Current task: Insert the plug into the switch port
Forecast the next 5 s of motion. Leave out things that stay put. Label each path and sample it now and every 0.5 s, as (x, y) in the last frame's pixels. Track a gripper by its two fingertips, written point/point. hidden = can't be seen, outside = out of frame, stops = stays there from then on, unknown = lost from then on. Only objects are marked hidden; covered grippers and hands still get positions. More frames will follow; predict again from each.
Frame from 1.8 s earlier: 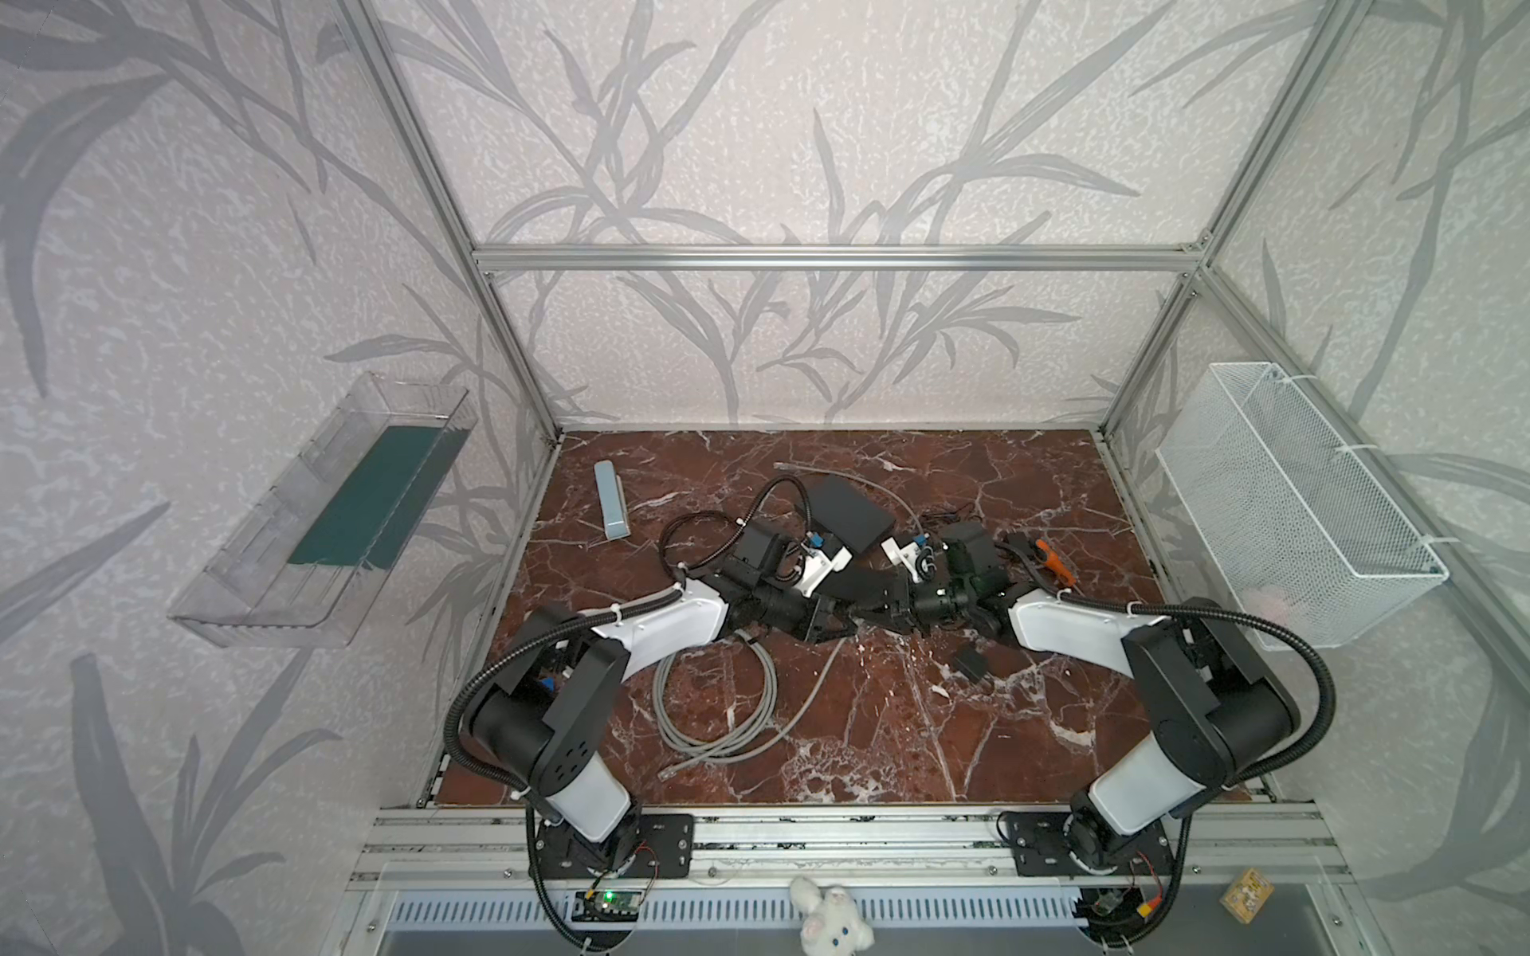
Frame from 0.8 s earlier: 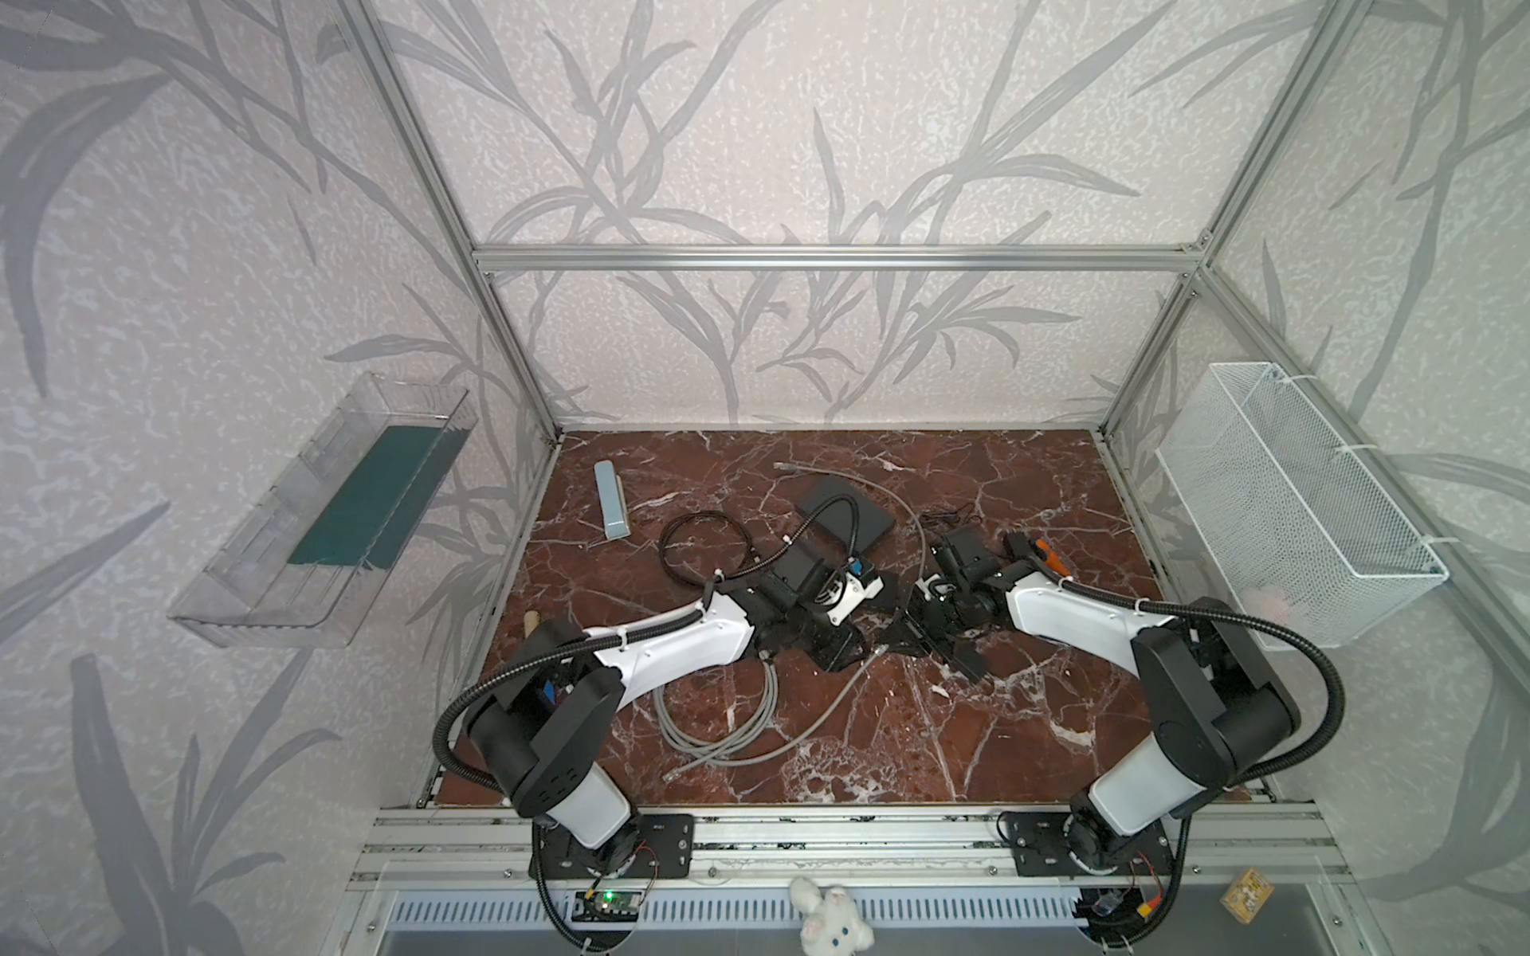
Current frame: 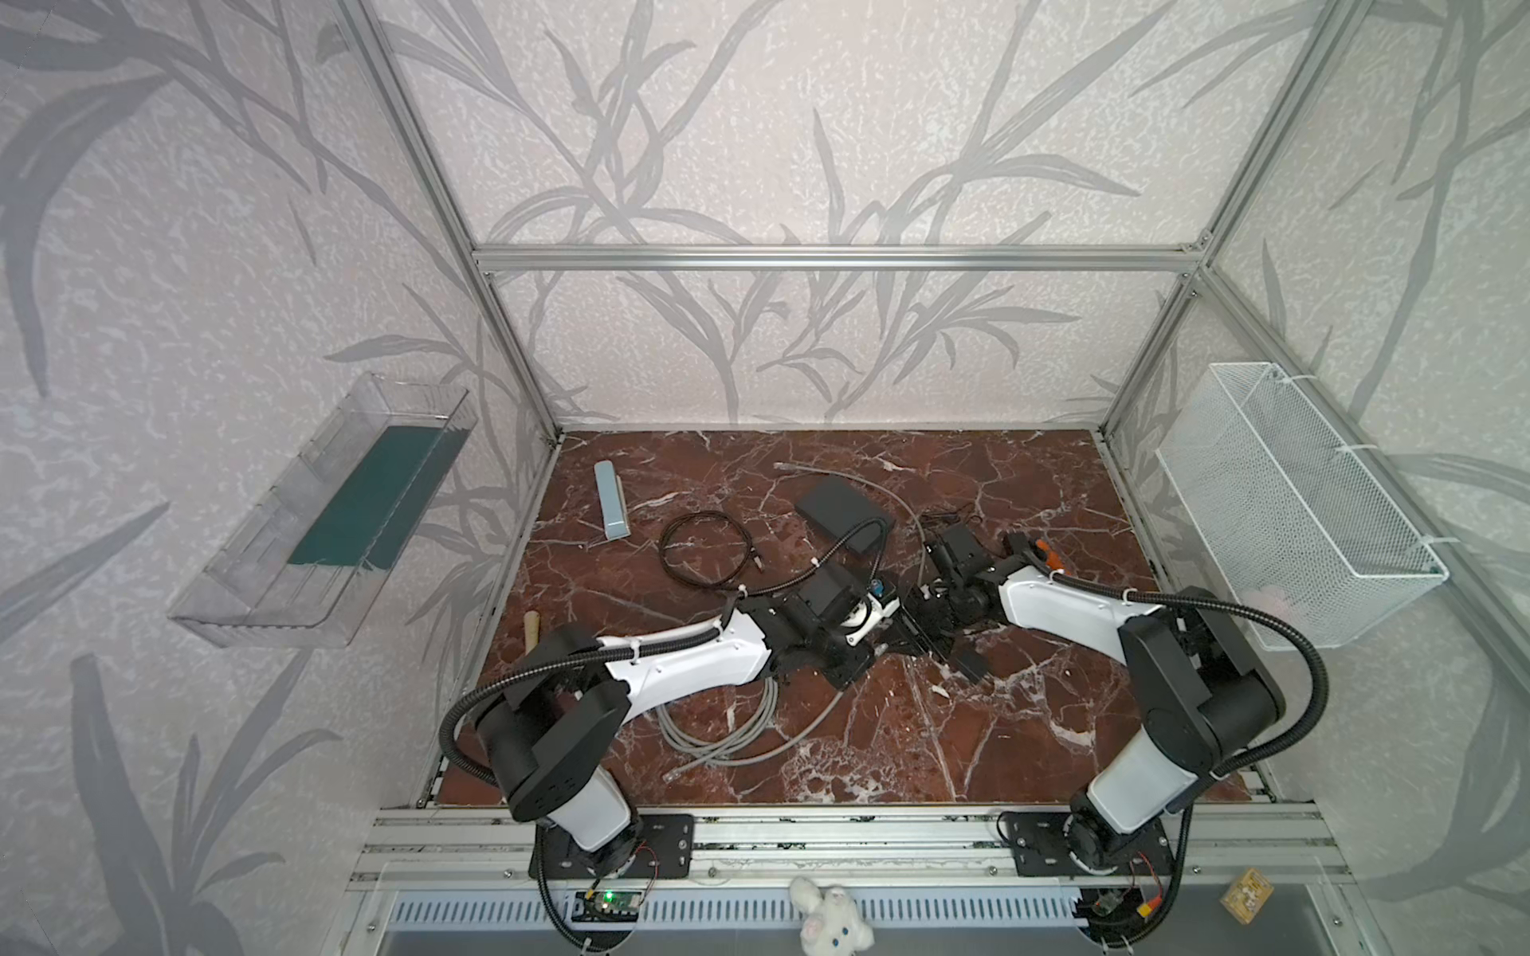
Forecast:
left gripper: (849, 684)/(856, 676) (841, 693)/(849, 686) (839, 686)/(846, 681) (826, 678)/(833, 673) (813, 670)/(820, 665) (811, 658)/(817, 652) (815, 642)/(819, 635) (819, 627)/(822, 618) stops
right gripper: (889, 641)/(884, 633) (889, 638)/(884, 631) (892, 638)/(884, 629) (907, 626)/(896, 614) (922, 614)/(908, 599) (916, 600)/(900, 585) (896, 585)/(878, 571) (876, 569)/(856, 557) (865, 574)/(843, 562) stops

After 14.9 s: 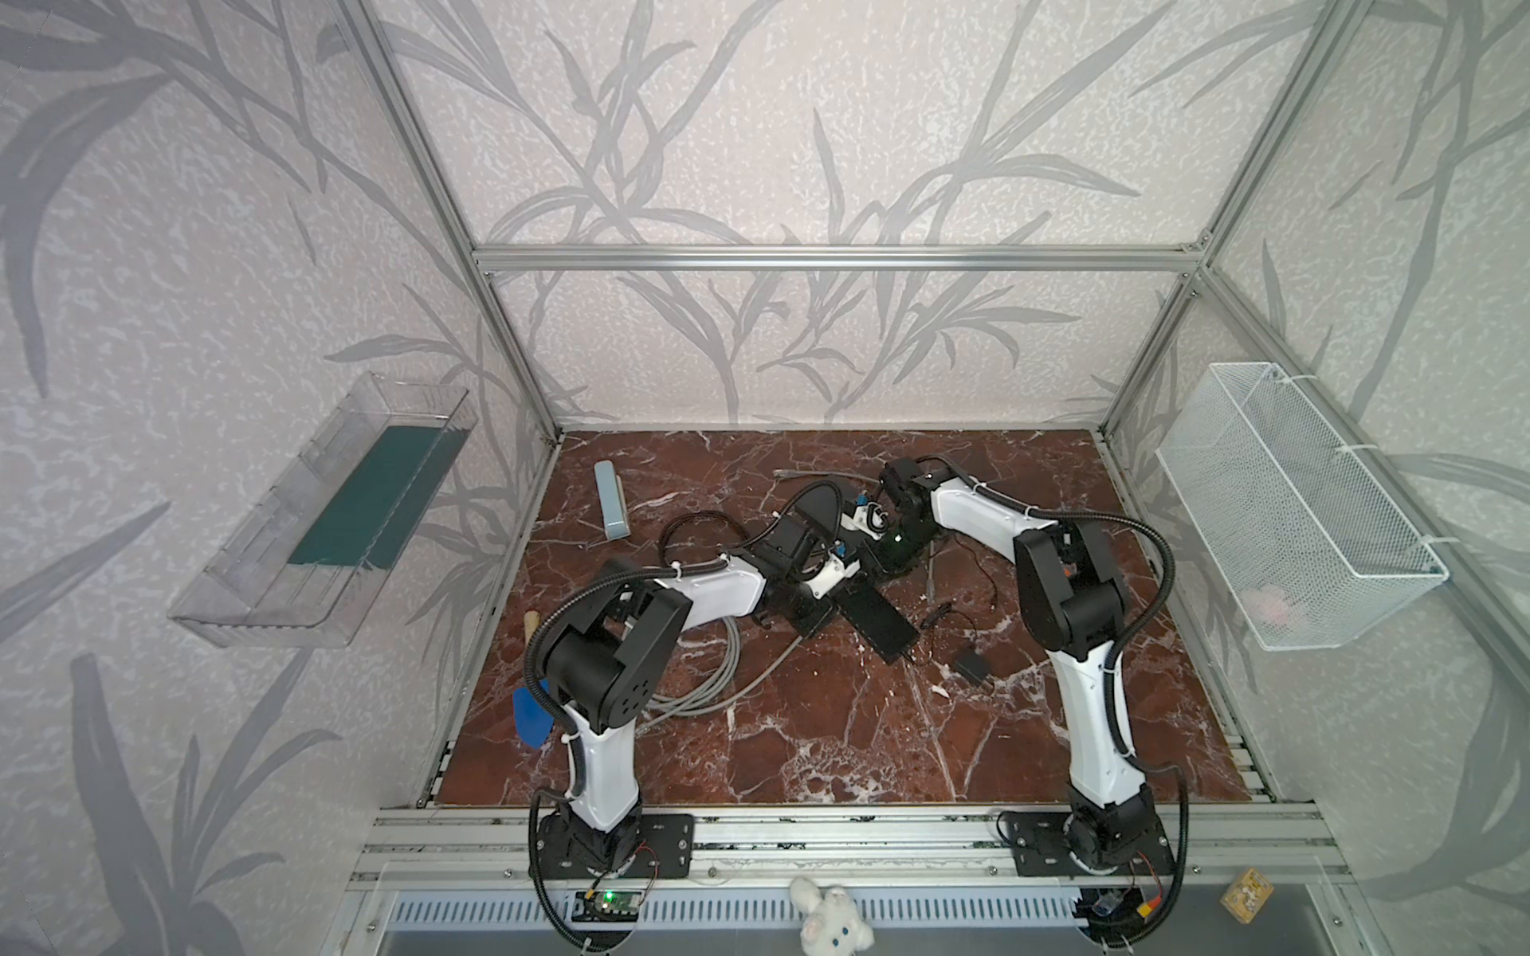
left gripper: (808, 633)/(815, 626) (805, 633)/(812, 626) (803, 632)/(810, 624) (799, 633)/(807, 626) (802, 630)/(809, 622) (803, 617)/(816, 605) (803, 602)/(822, 586) (756, 595)/(777, 576) (746, 602)/(767, 590) (761, 594)/(778, 583) (776, 585)/(788, 576)

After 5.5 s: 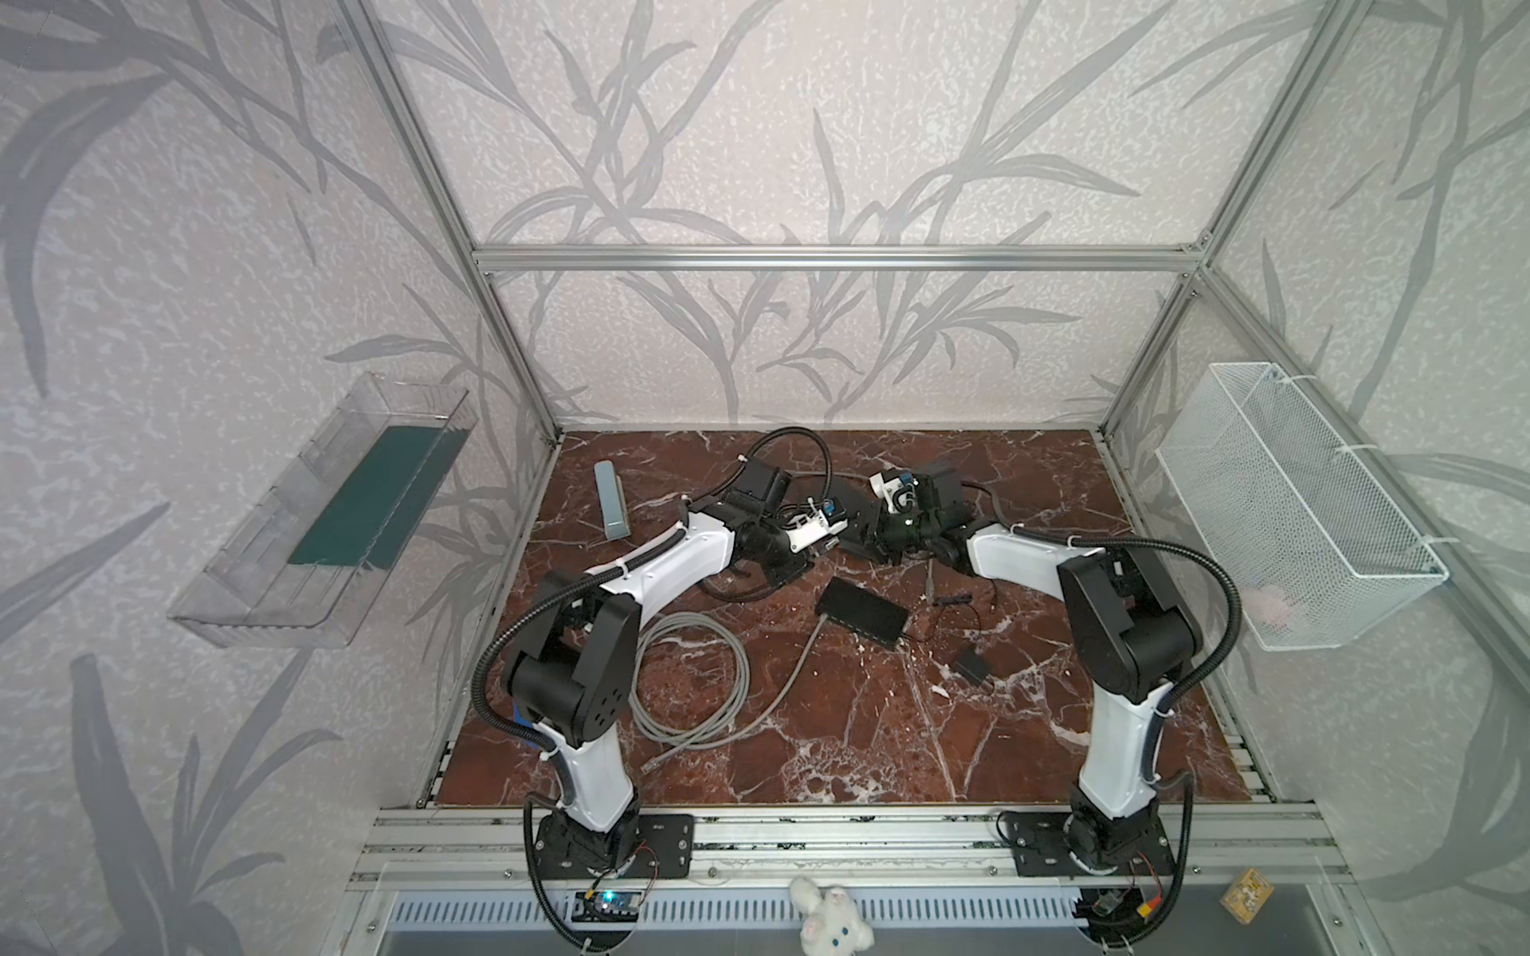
coiled black cable: (739, 564) (738, 567) (734, 583) (734, 583) (732, 583) (723, 580) (725, 608) (713, 648) (711, 649) (720, 638) (724, 636)
left gripper: (791, 576)/(799, 569) (795, 575)/(802, 568) (808, 571)/(814, 563) (820, 567)/(824, 560) (815, 571)/(820, 563) (801, 568)/(808, 560) (805, 599)/(812, 592) (801, 639)/(809, 632) (806, 647)/(813, 640) (808, 646)/(815, 639) (818, 655)/(825, 648)
right gripper: (858, 557)/(851, 543) (845, 555)/(841, 543) (836, 557)/(834, 547) (835, 557)/(833, 548) (845, 559)/(842, 549) (877, 559)/(871, 546) (891, 599)/(876, 581) (890, 632)/(871, 610) (882, 633)/(863, 612) (895, 614)/(878, 595) (892, 614)/(875, 595)

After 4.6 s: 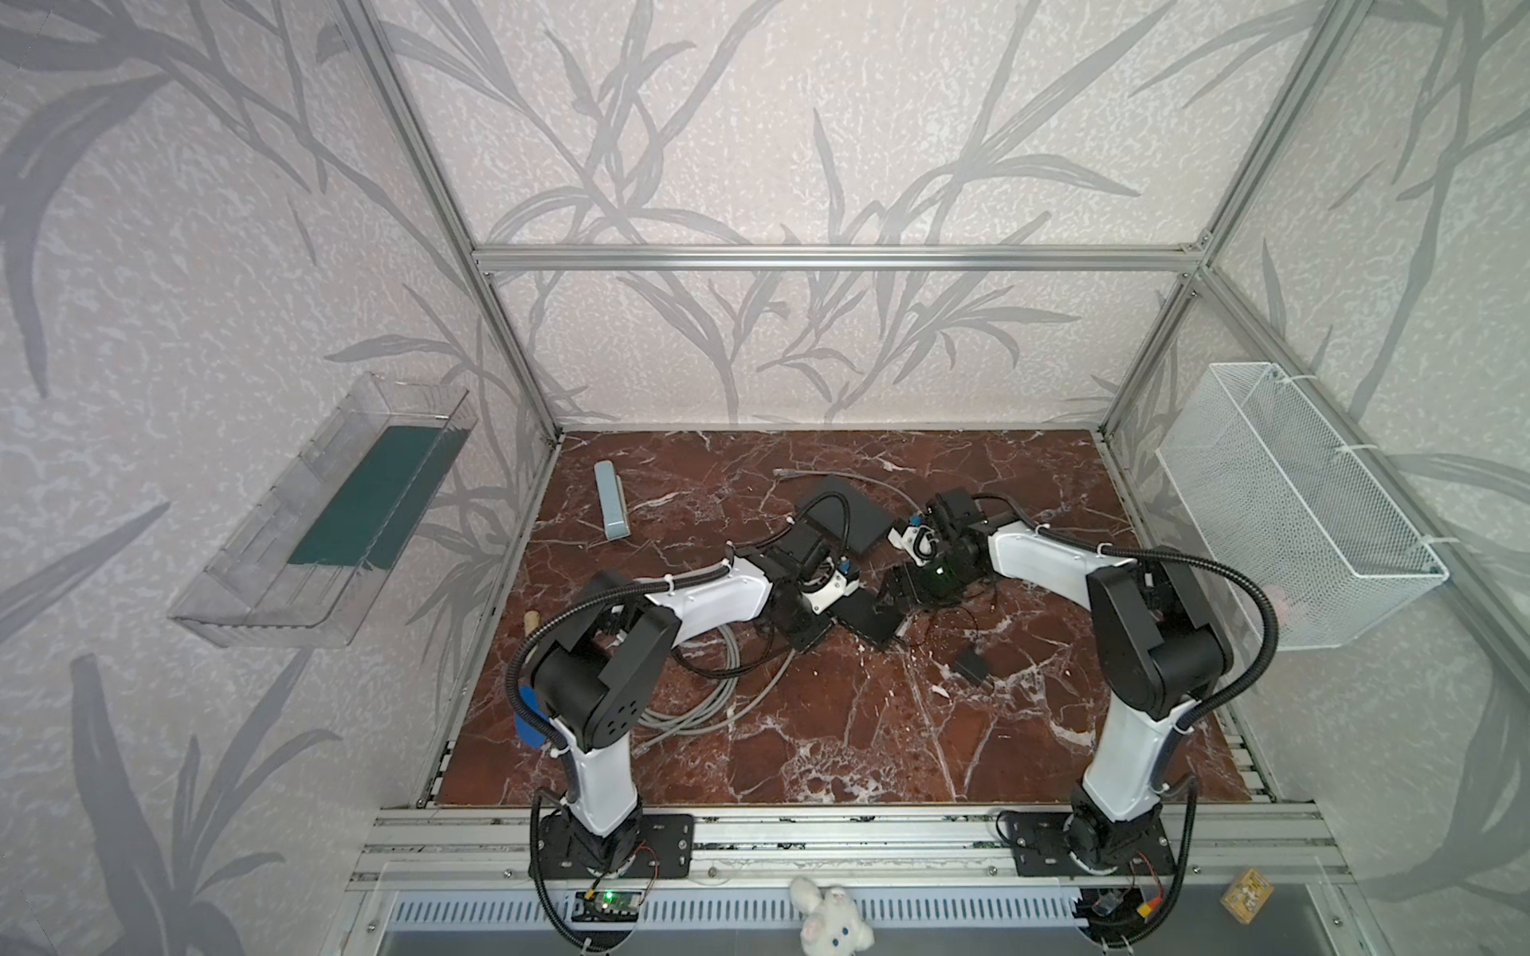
black network switch: (865, 614) (864, 614) (860, 612) (857, 611) (853, 607) (853, 607) (853, 607) (848, 605) (844, 604) (845, 602) (825, 592)
coiled grey ethernet cable: (693, 674) (693, 674) (691, 674) (691, 674) (688, 674) (688, 674) (688, 673) (685, 670) (680, 665) (673, 651) (653, 591)
coiled black cable: (722, 636) (724, 636) (724, 635) (724, 633) (724, 633) (724, 633) (724, 634) (724, 635) (722, 631) (720, 603) (722, 546)
left gripper: (808, 645)/(815, 638) (818, 655)/(825, 648) (818, 657)/(825, 650) (817, 656)/(824, 649) (815, 650)/(822, 643) (815, 648)/(822, 641) (812, 640)/(820, 632) (795, 614)/(807, 599) (779, 578)/(794, 560) (734, 567)/(753, 552) (729, 571)/(748, 557)
right gripper: (899, 609)/(882, 590) (891, 614)/(875, 595) (889, 612)/(872, 593) (886, 610)/(869, 591) (880, 600)/(863, 581) (877, 598)/(861, 579) (878, 597)/(861, 578) (881, 597)/(864, 578) (863, 624)/(846, 599) (852, 626)/(833, 597) (830, 619)/(815, 590)

